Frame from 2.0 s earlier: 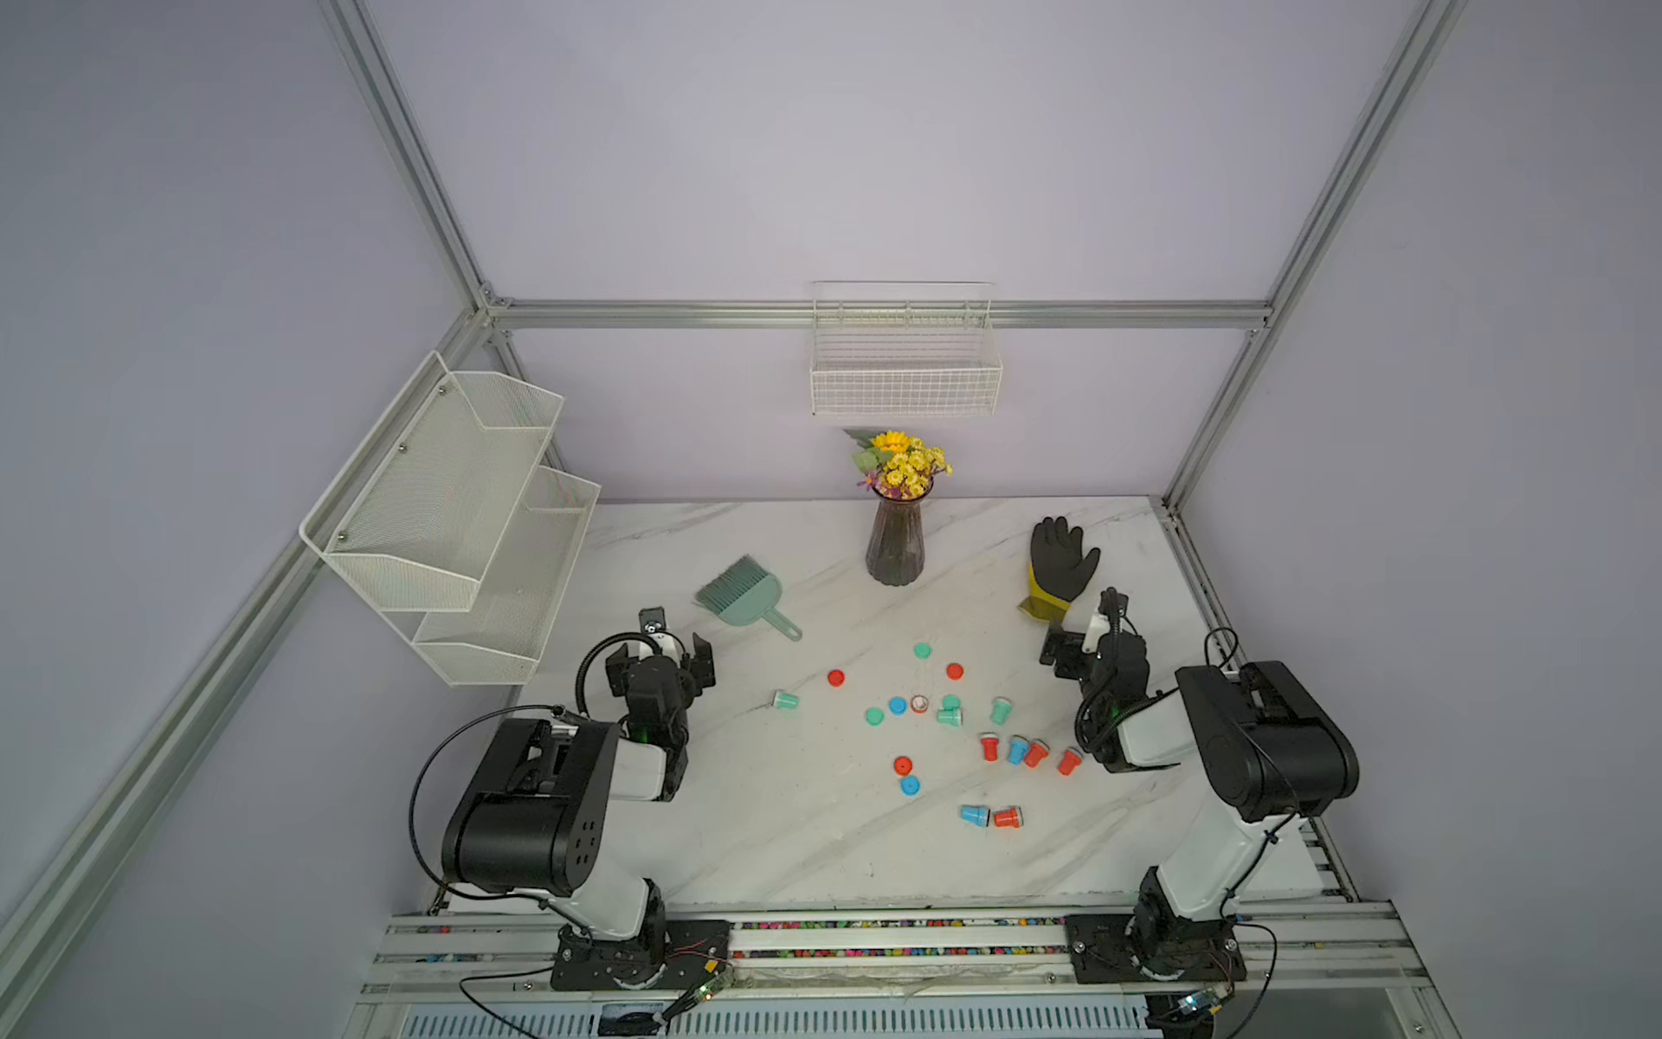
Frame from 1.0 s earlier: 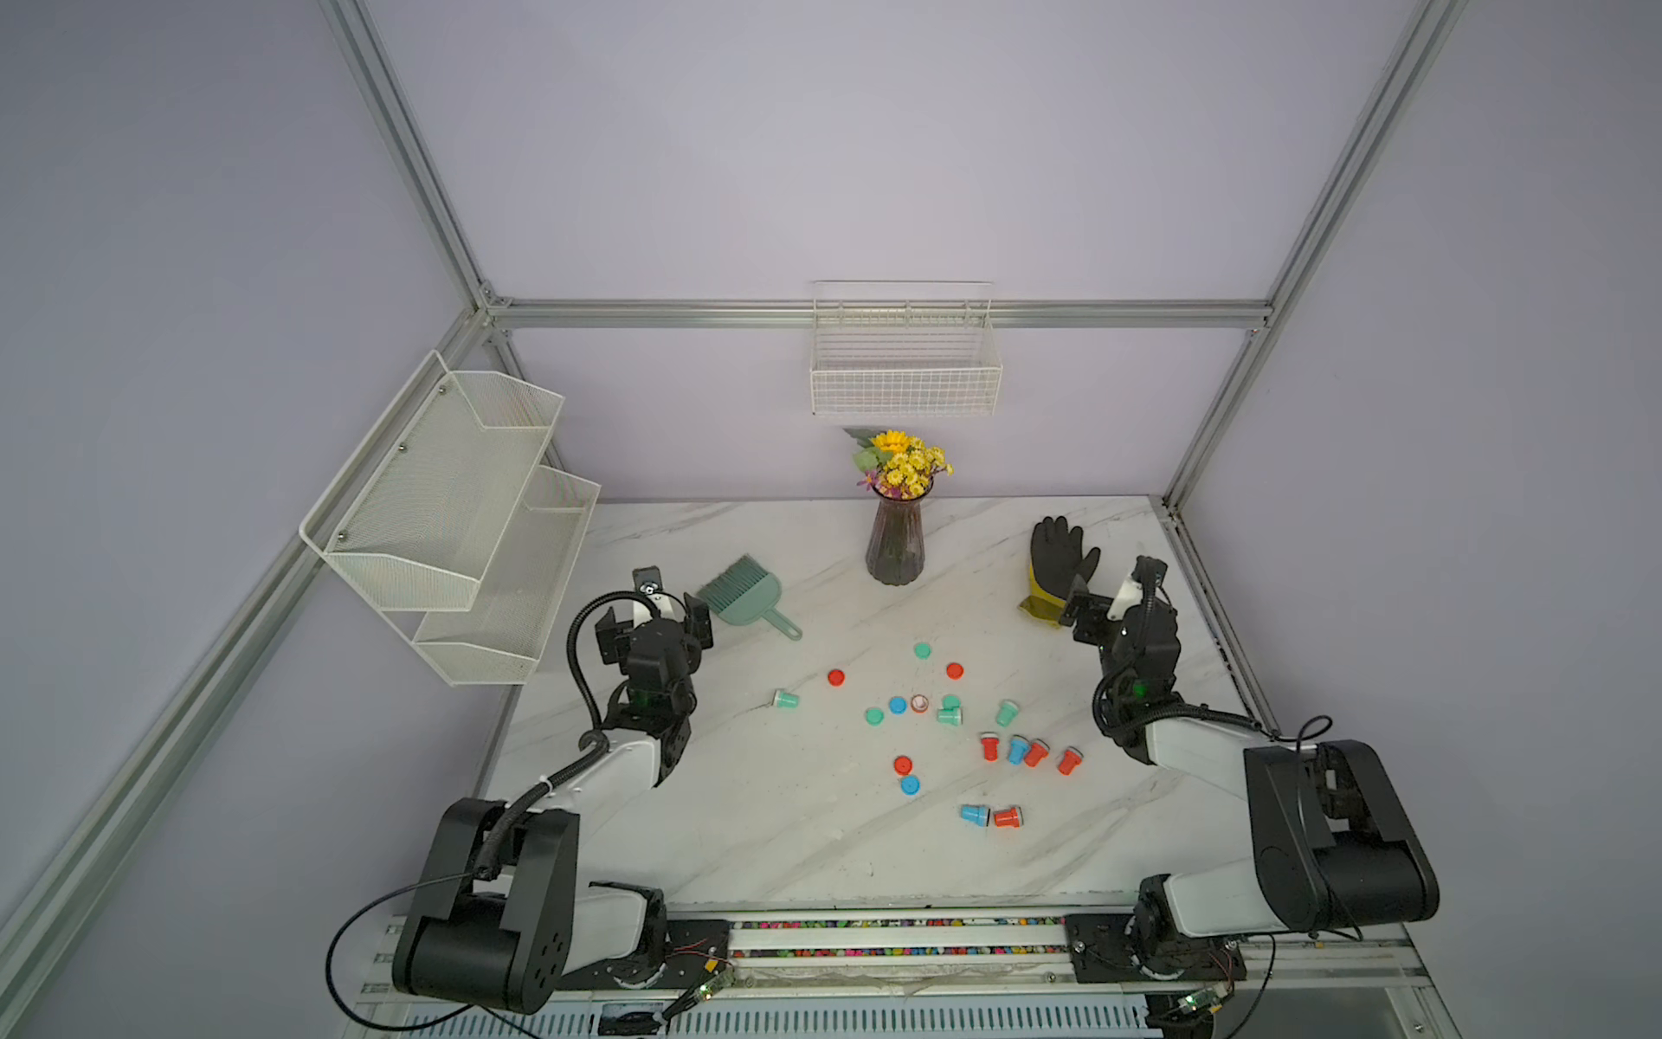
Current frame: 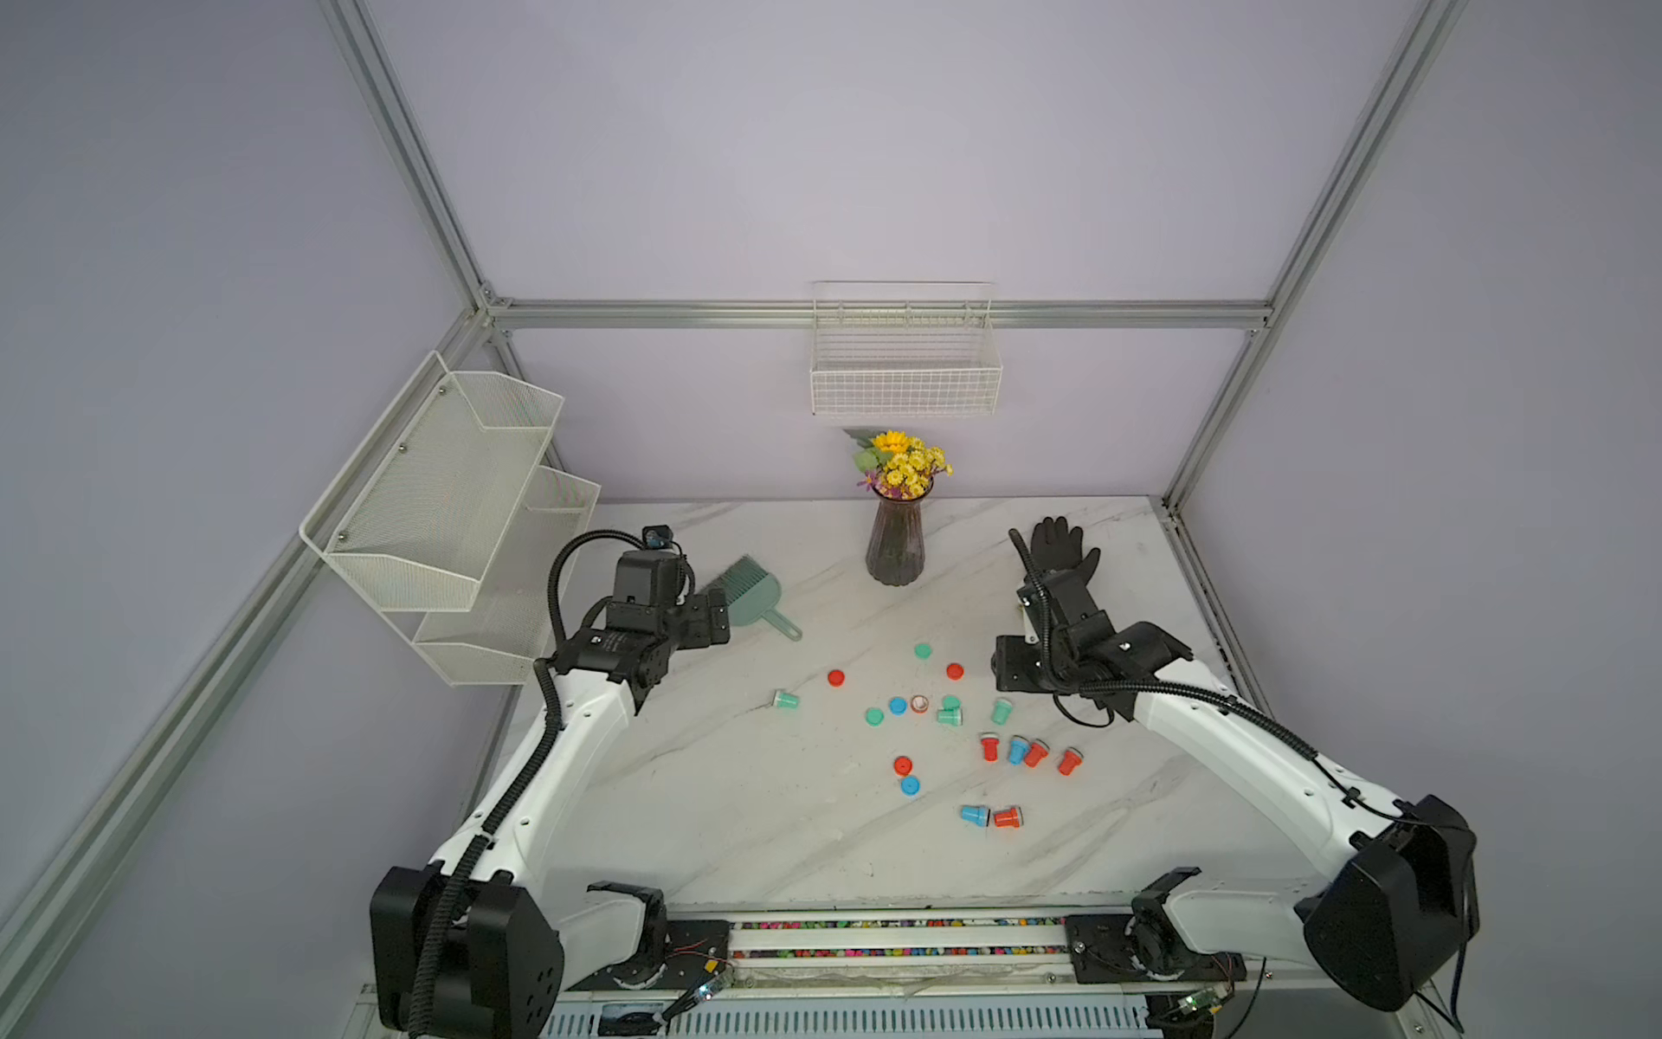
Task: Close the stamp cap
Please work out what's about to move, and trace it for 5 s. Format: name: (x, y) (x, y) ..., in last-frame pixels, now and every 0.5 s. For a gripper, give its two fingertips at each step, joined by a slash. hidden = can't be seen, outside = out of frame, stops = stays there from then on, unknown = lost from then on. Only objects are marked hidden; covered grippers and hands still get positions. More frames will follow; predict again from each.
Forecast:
red stamp: (989, 745) (989, 745) hidden hidden hidden (932, 696) (918, 690) (914, 683) hidden (922, 675) hidden
red stamp: (1008, 816) (1008, 816) (1008, 816) (1008, 816) (1008, 816) (1008, 815) (1008, 813) (1008, 810) (1006, 809) (996, 797) (974, 780)
blue stamp: (974, 813) (974, 813) (974, 813) (974, 813) (974, 813) (974, 812) (974, 809) (974, 802) (972, 791) (957, 771) (928, 758)
robot's left gripper: (647, 610)/(716, 605) (640, 617)/(711, 613) (639, 617)/(709, 613) (637, 617)/(707, 613) (652, 614)/(723, 611) (793, 585)/(854, 584) (858, 628)/(904, 626) (897, 668)/(928, 664) (905, 674)/(927, 670) stops
robot's right gripper: (995, 663)/(1032, 664) (989, 733)/(1015, 734) (981, 740)/(1003, 741) (978, 747)/(996, 748) (969, 735)/(982, 735) (916, 696)/(925, 688) (907, 692)/(912, 680) (904, 689)/(908, 676) stops

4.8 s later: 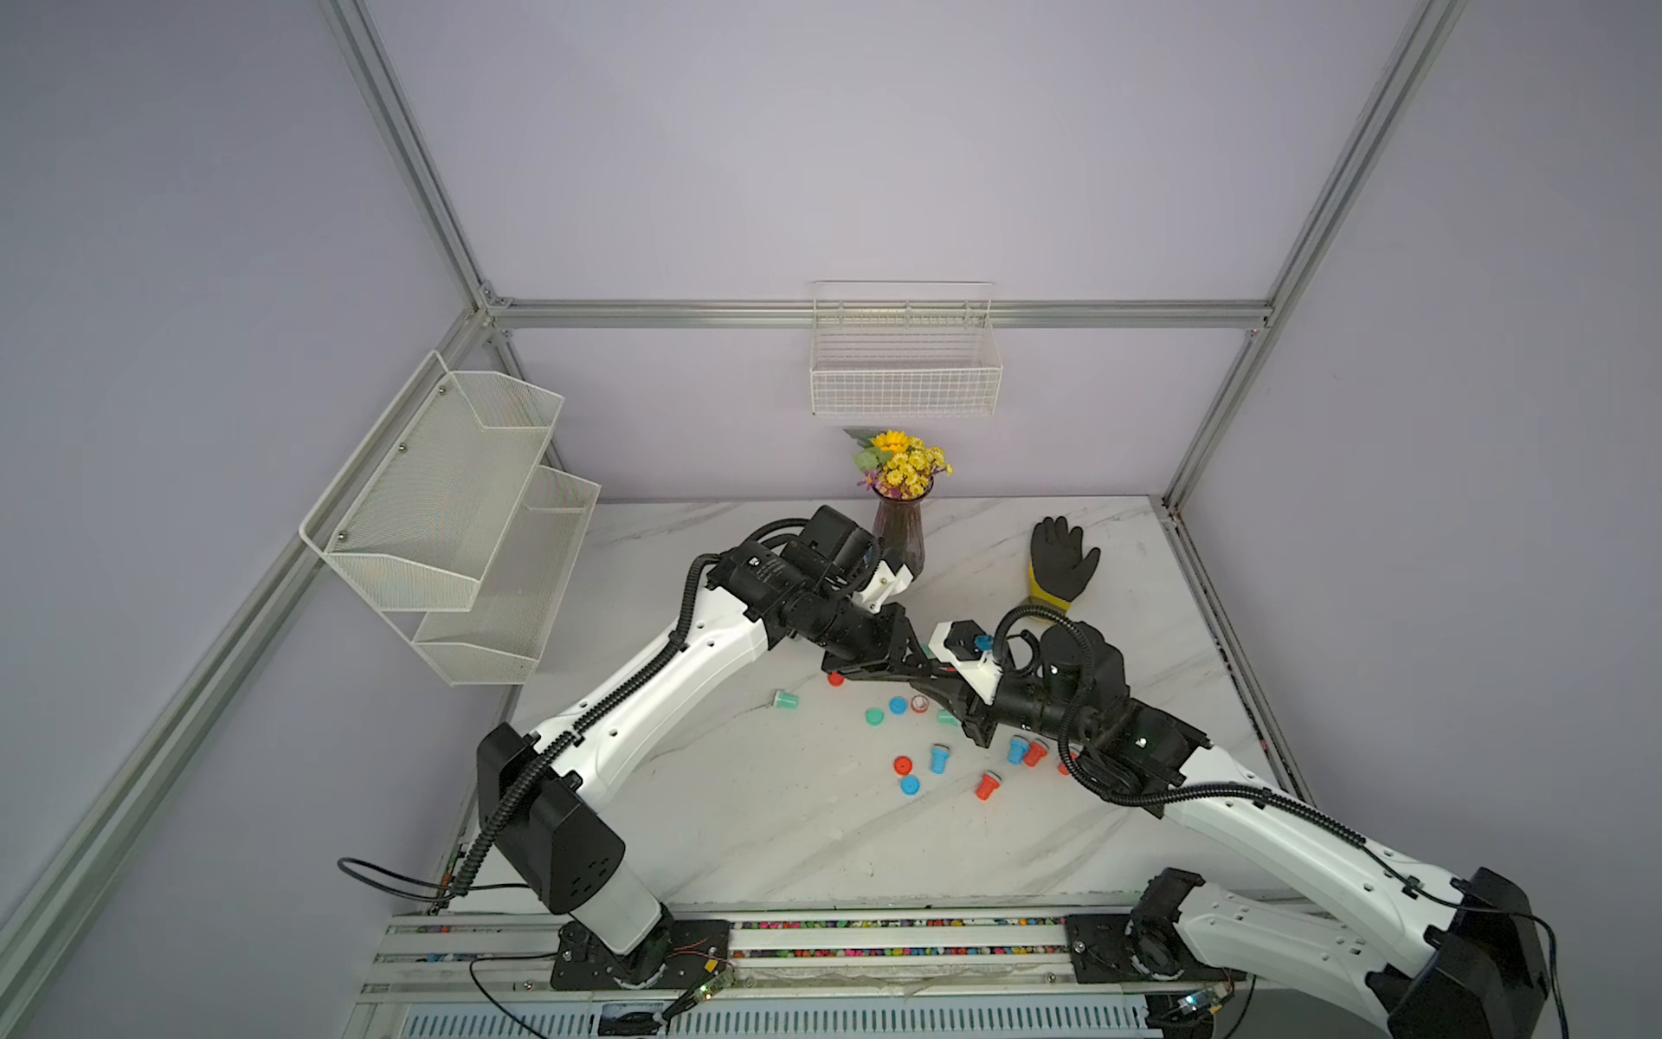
red stamp: hidden hidden hidden (976, 569) (976, 573) (976, 577) (973, 576) (961, 567) (924, 570) hidden hidden
red stamp: (987, 784) (956, 774) (940, 783) (927, 790) (927, 790) (928, 788) stops
robot's left gripper: (914, 676)/(930, 674) (929, 646)/(944, 643) (971, 564)/(978, 557) (966, 569)/(968, 564) (966, 580)/(967, 574) (967, 584)/(968, 577) (967, 584)/(967, 578) (867, 539)/(876, 517) (737, 555)/(785, 551) (717, 576)/(768, 584) (757, 588)/(801, 605)
robot's right gripper: (912, 681)/(917, 668) (922, 677)/(945, 635) (979, 611)/(1005, 563) (970, 600)/(988, 554) (962, 593)/(972, 563) (958, 592)/(966, 565) (959, 587)/(965, 569) (969, 583)/(976, 567) (912, 562)/(922, 556) (931, 637)/(942, 635) (955, 649)/(966, 647)

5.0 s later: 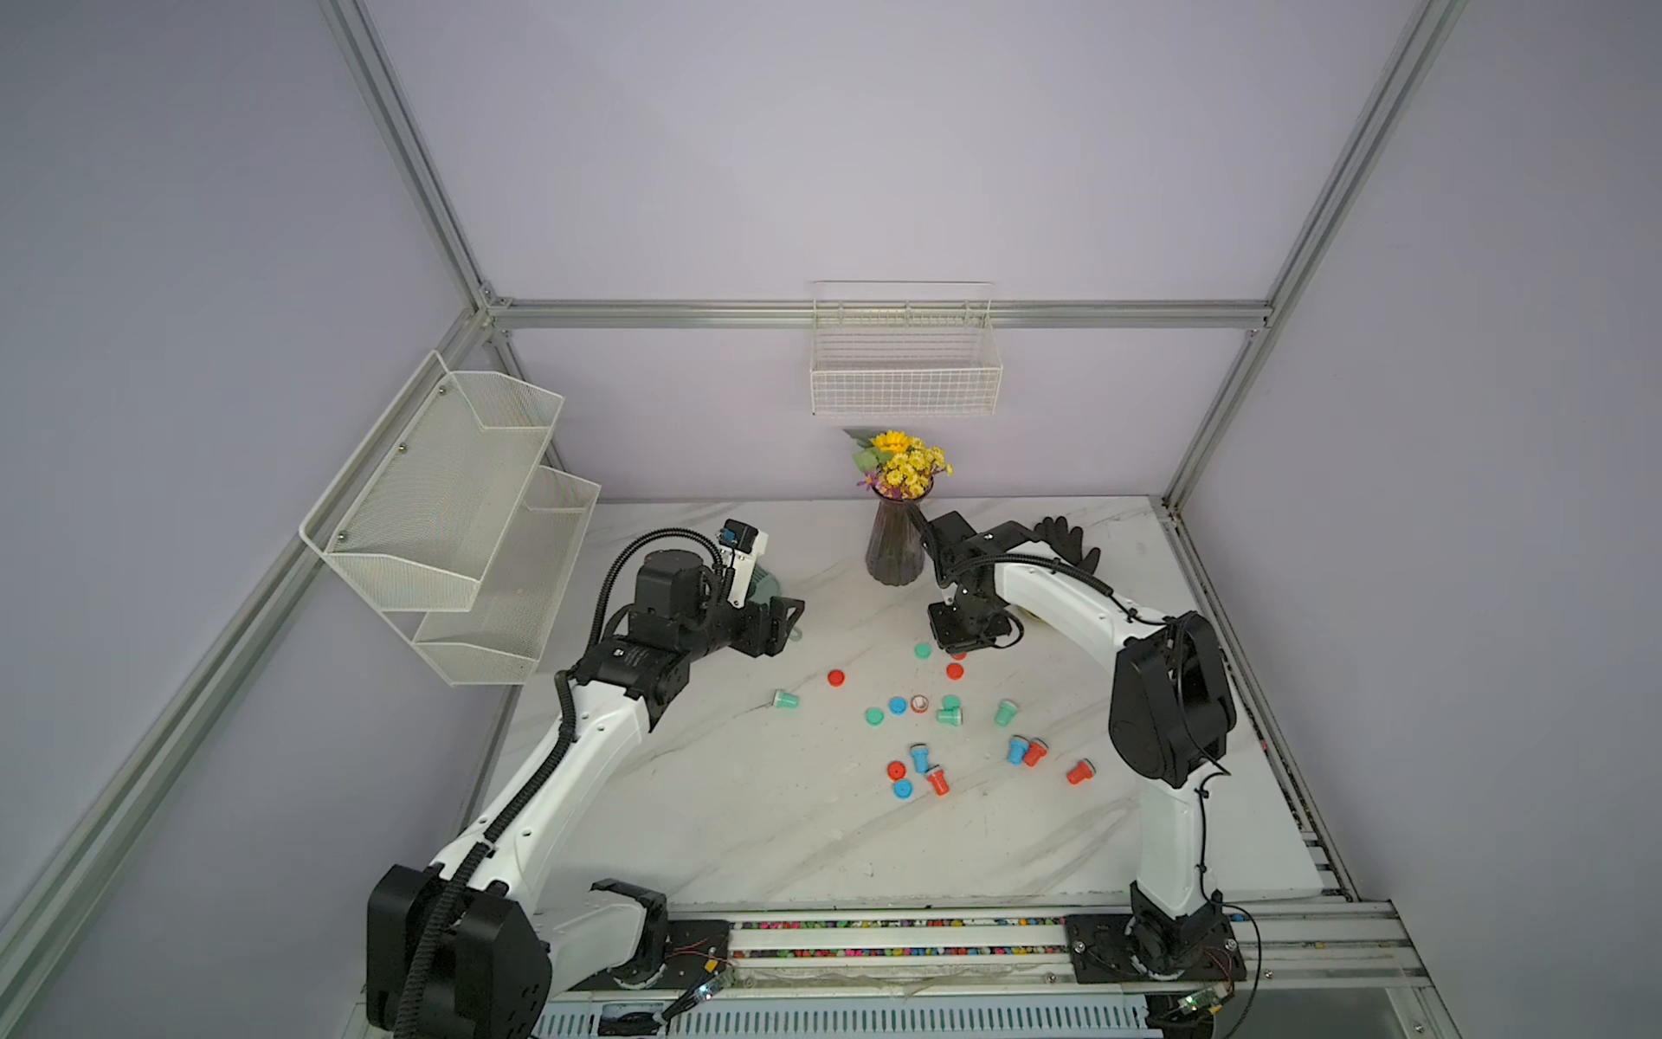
red stamp: (938, 779) (943, 776) (951, 774) (968, 776) (991, 788) (1007, 821) (1003, 853) (991, 861) (979, 869) (985, 865) (996, 859)
blue stamp: (919, 756) (919, 756) (919, 756) (919, 756) (920, 756) (923, 756) (931, 756) (940, 758) (949, 761) (955, 767) (961, 774)

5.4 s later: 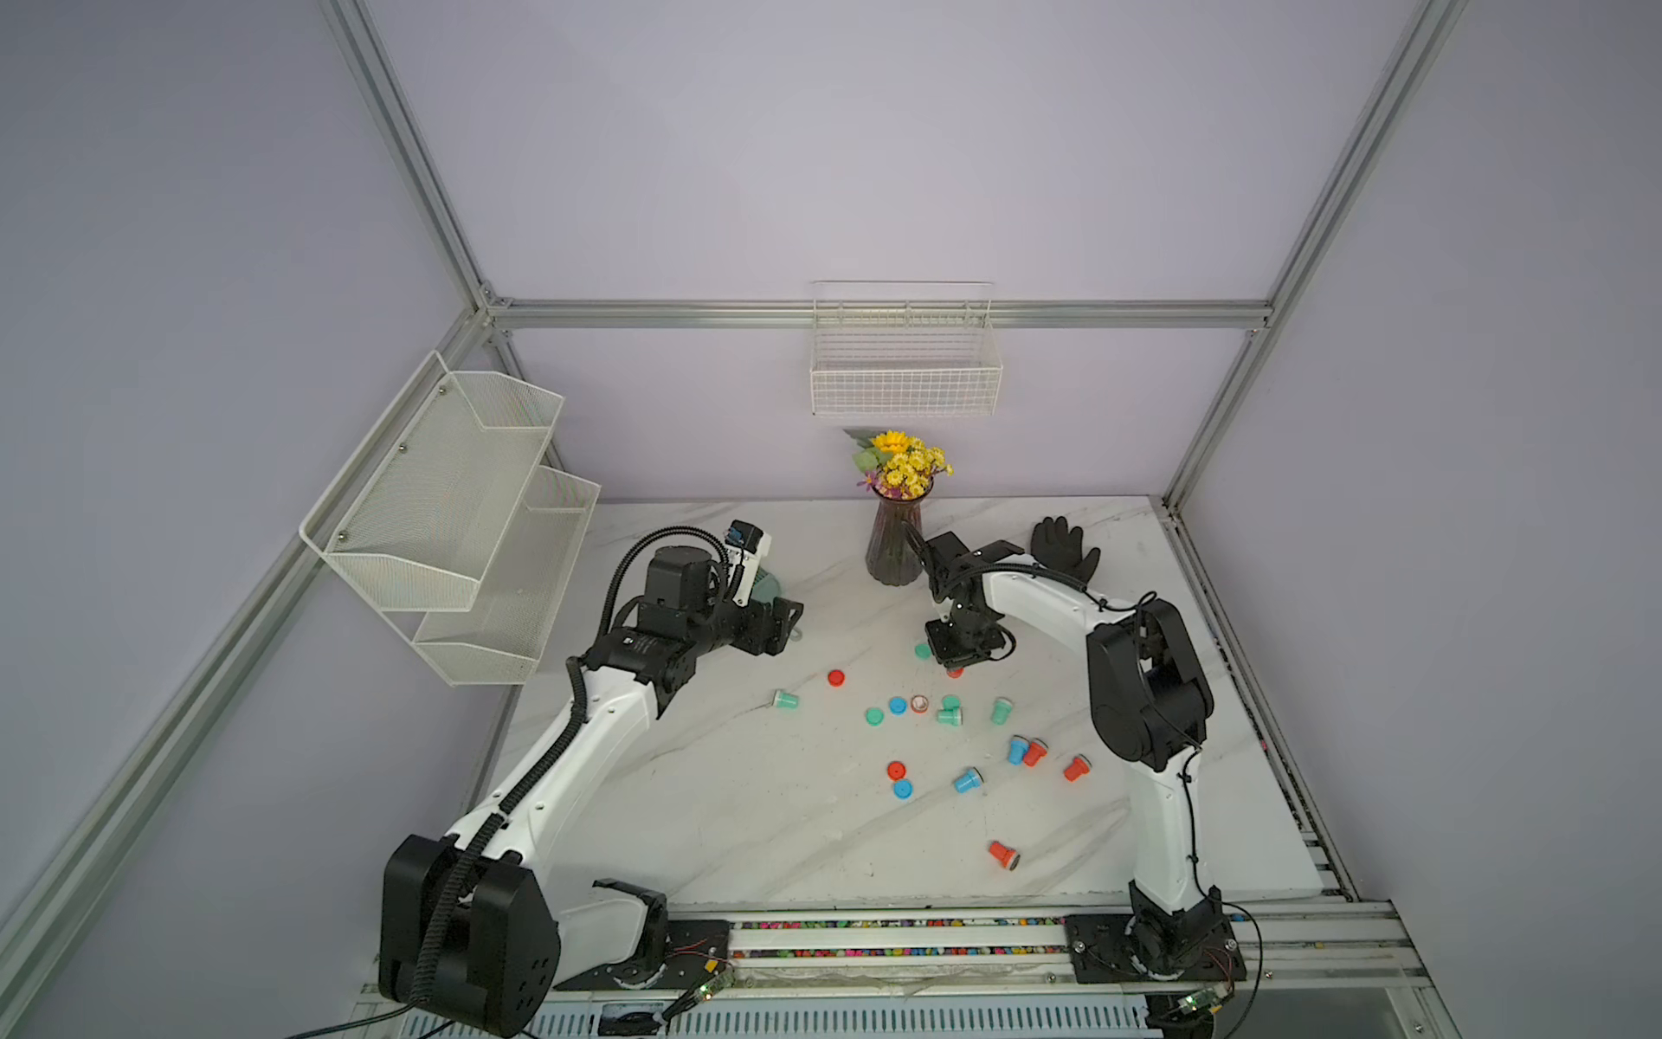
red stamp: (953, 665) (966, 653) (979, 641) stops
red stamp: (1005, 855) (999, 828) (993, 801) (987, 783) (982, 781) (983, 782) (990, 788) stops
red stamp cap: (953, 670) (966, 658) (979, 646) (984, 638) (978, 637) stops
robot's right gripper: (950, 671)/(961, 668) (970, 664)/(980, 663) (985, 640)/(996, 639) (981, 635)/(1001, 633) (978, 627)/(1004, 625) (976, 628)/(1001, 627) (966, 630)/(992, 629) (958, 640)/(982, 640) (958, 636)/(984, 636) (979, 630)/(1006, 630) (1003, 767)/(1030, 771)

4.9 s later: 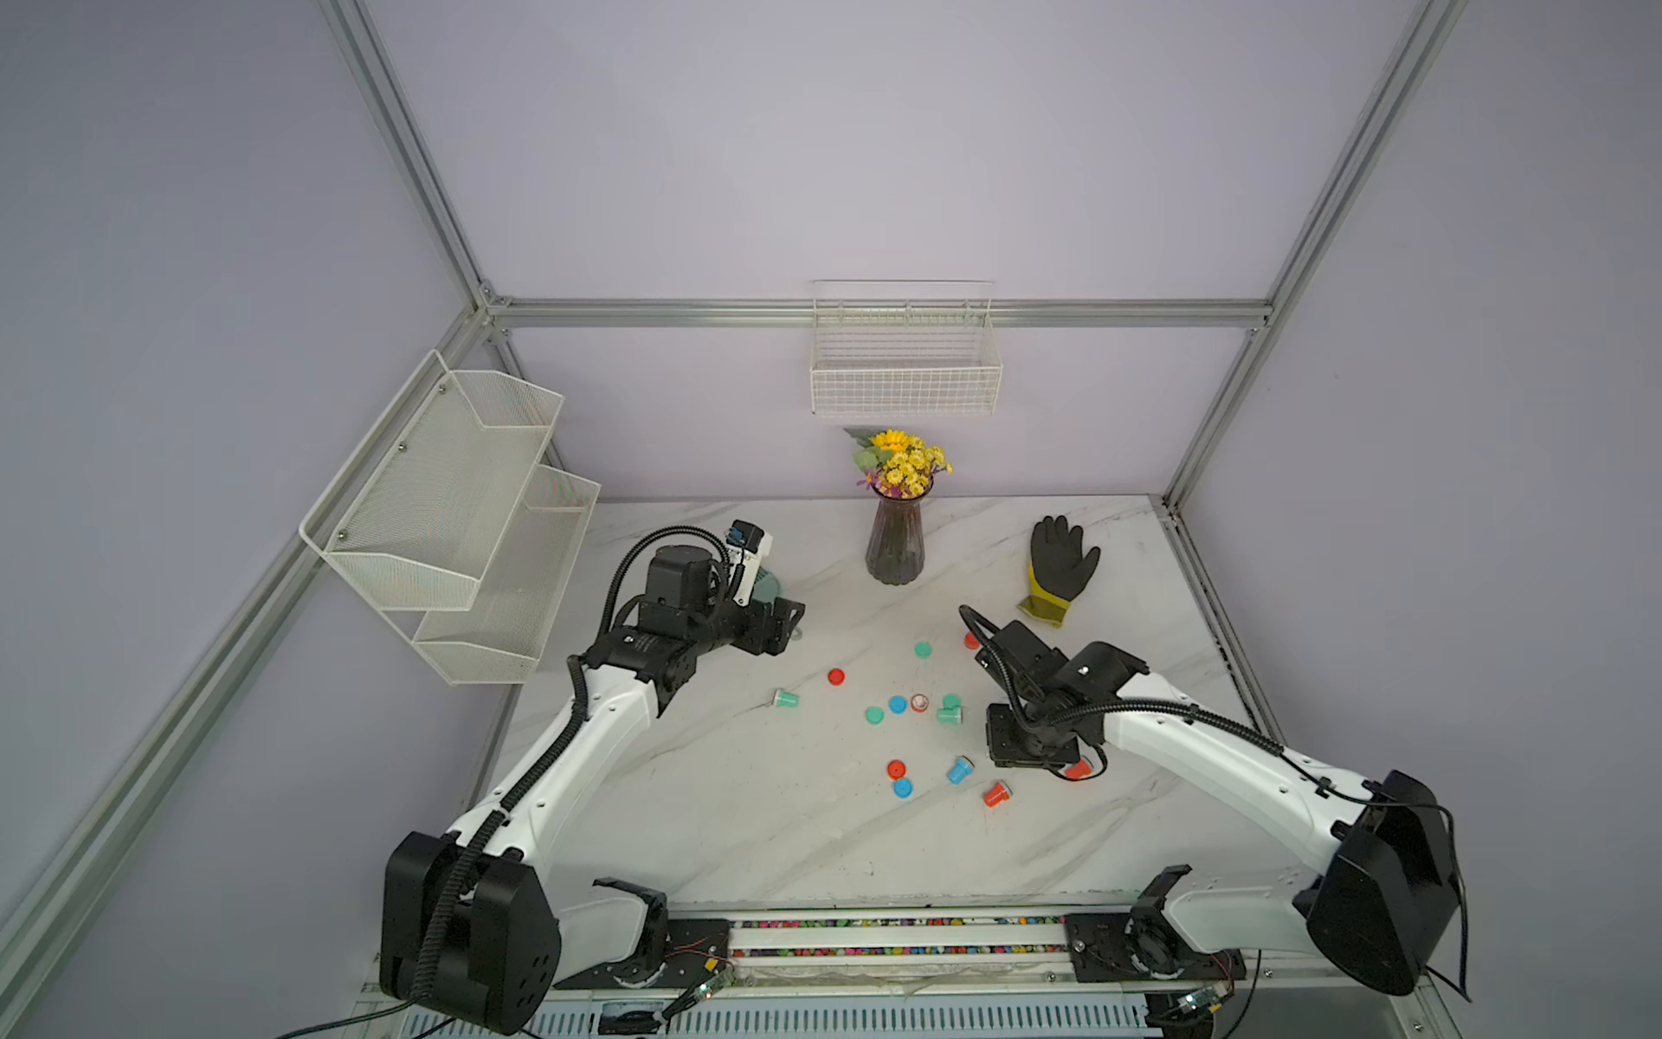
red stamp: (995, 792) (995, 795) (991, 793) hidden hidden hidden hidden hidden hidden (939, 599) (955, 586)
robot's left gripper: (754, 591)/(802, 609) (774, 596)/(819, 615) (771, 595)/(818, 615) (773, 596)/(819, 615) (843, 599)/(888, 613) (897, 672)/(937, 681) (916, 691)/(943, 697) (922, 694)/(937, 697) (917, 661)/(931, 664) (926, 589)/(932, 592) (943, 589)/(943, 583)
robot's right gripper: (998, 753)/(1024, 755) (996, 780)/(1027, 792) (984, 786)/(1009, 798) (985, 779)/(1004, 786) (940, 702)/(955, 695) (911, 696)/(918, 676) (913, 705)/(919, 683) (918, 705)/(925, 684) (939, 684)/(968, 635) (975, 612)/(993, 591) (949, 607)/(976, 560)

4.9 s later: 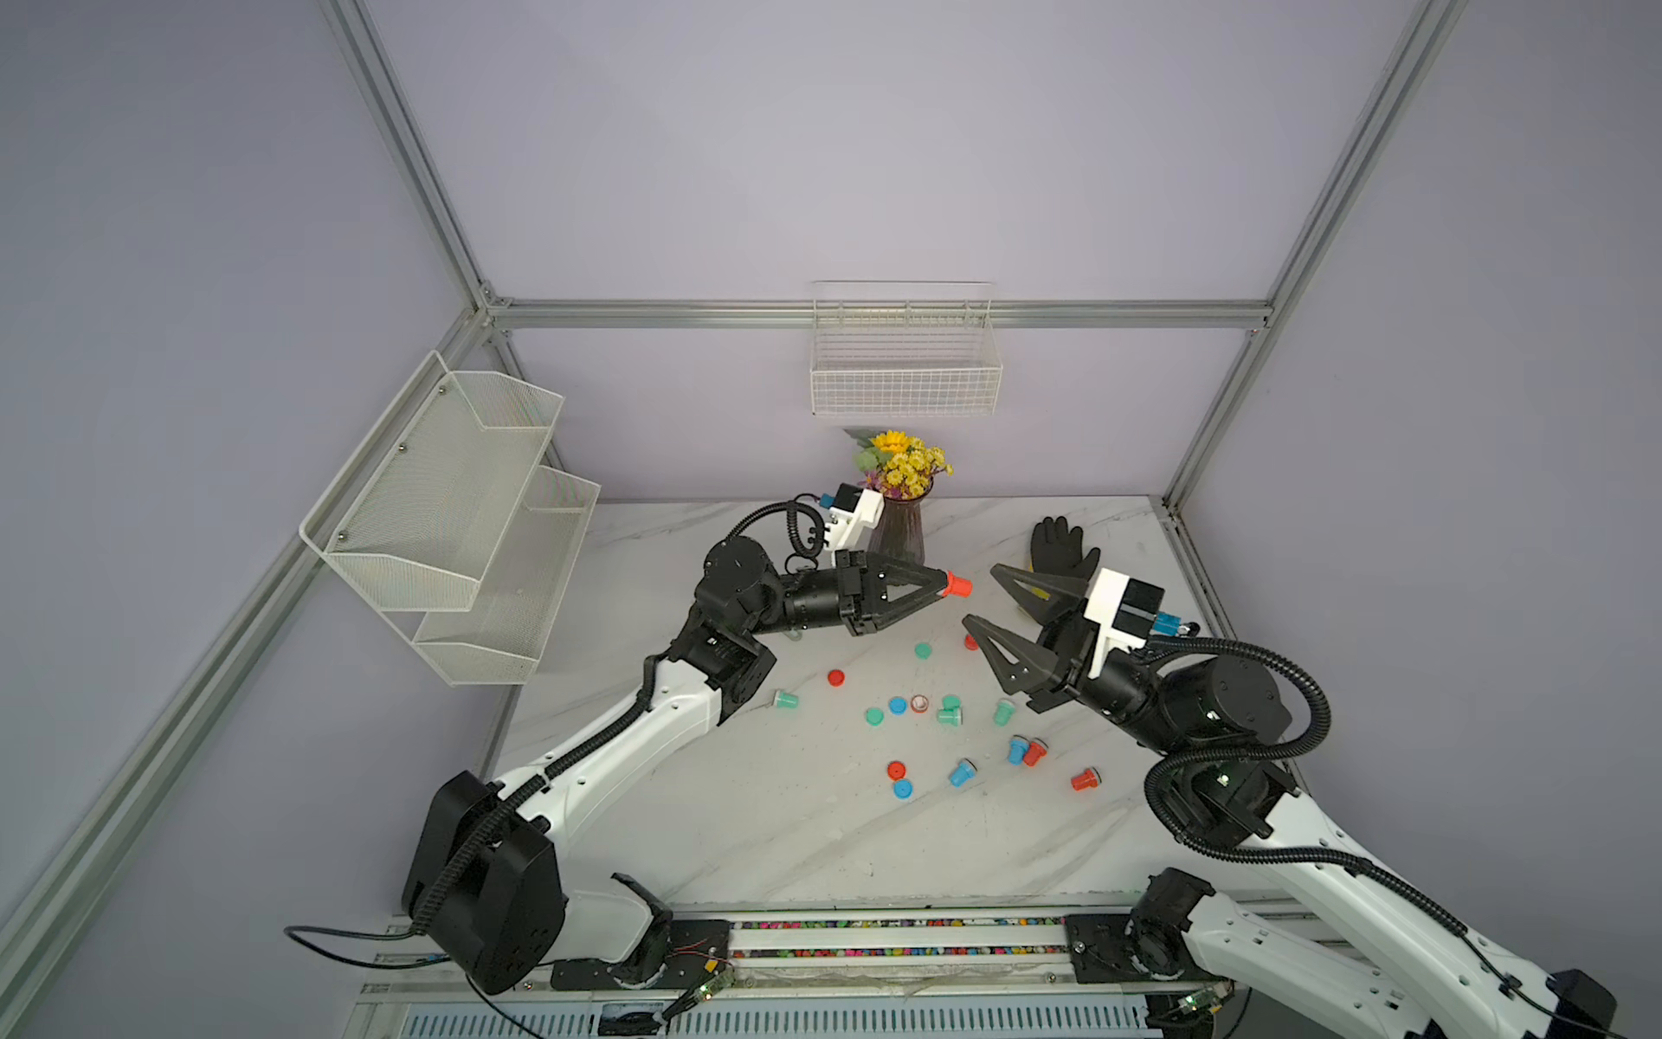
red stamp: (956, 584) (950, 592) (949, 592) (949, 589) (950, 584) (950, 580) (959, 581) (952, 577) (905, 680) hidden hidden
robot's left gripper: (944, 586)/(944, 580) (937, 592)/(935, 587) (937, 593)/(934, 587) (939, 592)/(935, 586) (941, 585)/(937, 580) (941, 583)/(937, 578) (936, 583)/(929, 570) (810, 523)/(841, 524) (722, 558)/(777, 567) (689, 577)/(748, 587) (681, 579)/(741, 586)
robot's right gripper: (965, 617)/(991, 570) (953, 602)/(980, 557) (934, 608)/(946, 580) (942, 601)/(951, 578) (939, 595)/(948, 572) (938, 592)/(946, 571) (948, 592)/(955, 574) (950, 586)/(959, 576) (901, 685)/(913, 682) (886, 731)/(899, 729) (890, 753)/(902, 750)

